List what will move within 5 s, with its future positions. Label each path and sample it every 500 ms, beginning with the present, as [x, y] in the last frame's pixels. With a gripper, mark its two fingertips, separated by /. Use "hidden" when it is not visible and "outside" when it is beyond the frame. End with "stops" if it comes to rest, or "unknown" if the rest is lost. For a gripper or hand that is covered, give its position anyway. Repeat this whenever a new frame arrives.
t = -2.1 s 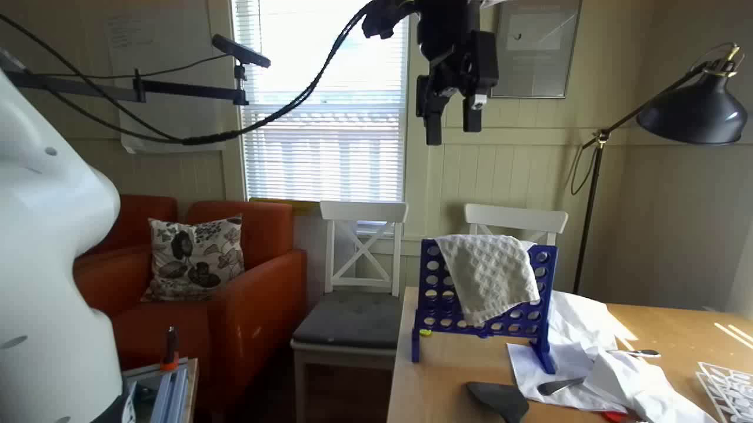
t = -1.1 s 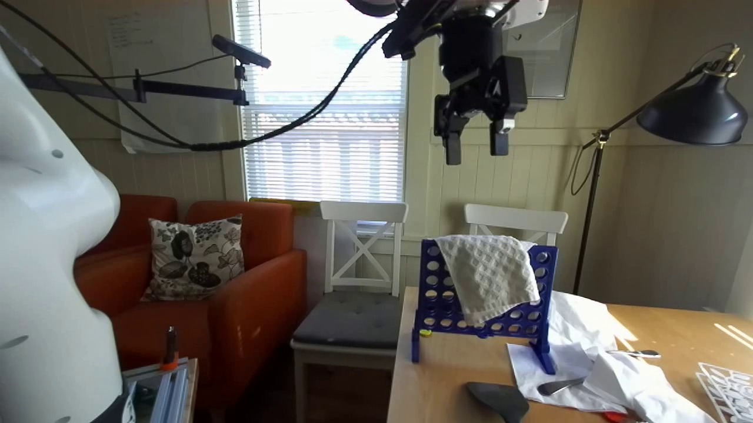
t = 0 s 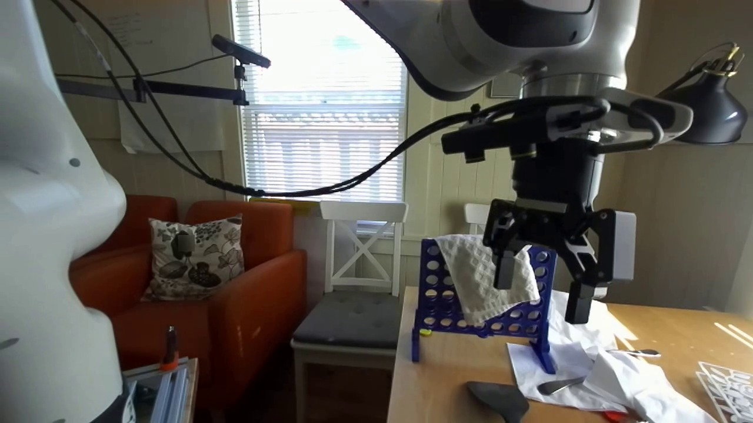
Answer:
gripper: [575, 323]/[506, 292] [552, 354]/[498, 309] outside/[516, 399] outside outside outside outside outside outside outside outside

